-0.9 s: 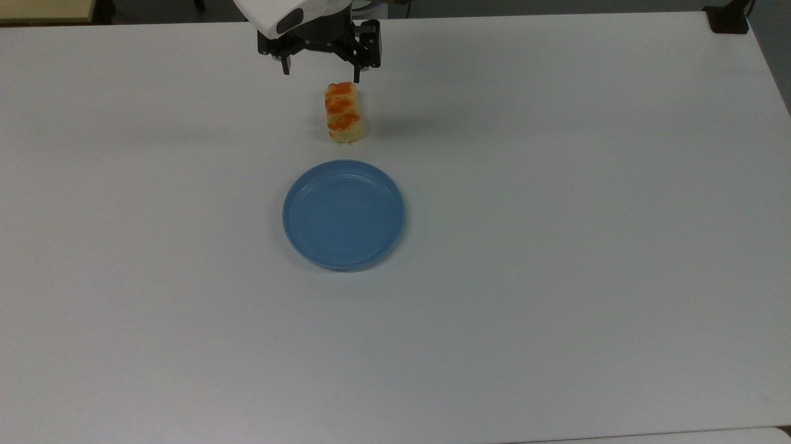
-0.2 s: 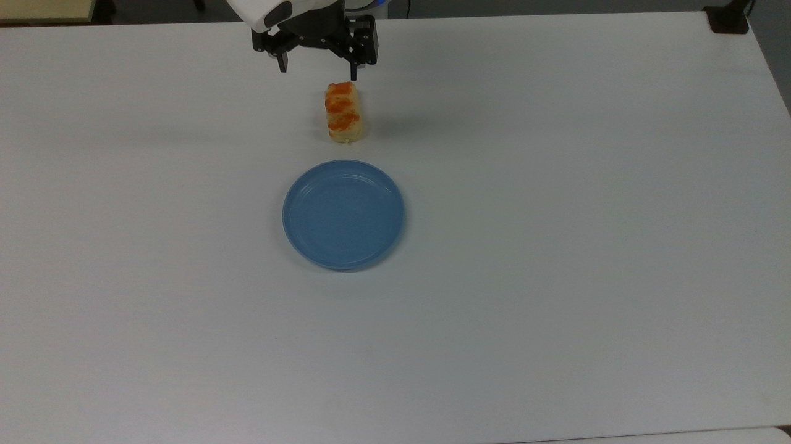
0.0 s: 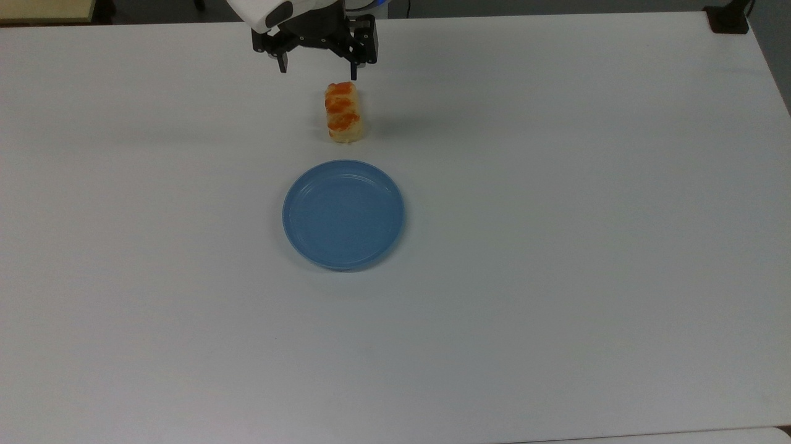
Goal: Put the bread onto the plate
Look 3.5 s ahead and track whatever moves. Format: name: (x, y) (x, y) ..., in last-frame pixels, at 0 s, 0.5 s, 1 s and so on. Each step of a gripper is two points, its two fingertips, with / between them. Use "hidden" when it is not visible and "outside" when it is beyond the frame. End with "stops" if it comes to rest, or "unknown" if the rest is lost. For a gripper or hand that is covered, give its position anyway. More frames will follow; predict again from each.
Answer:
toasted bread: (344, 112) (344, 112) (344, 112) (348, 113) (347, 117) (344, 160) (346, 210) (347, 216)
gripper: (287, 71)/(352, 75) (310, 46)/(370, 41) (327, 73)/(379, 66) (324, 108)/(370, 101) (337, 116)/(353, 114) (331, 155)/(353, 152) (329, 209)/(368, 202) (316, 197)/(374, 193)

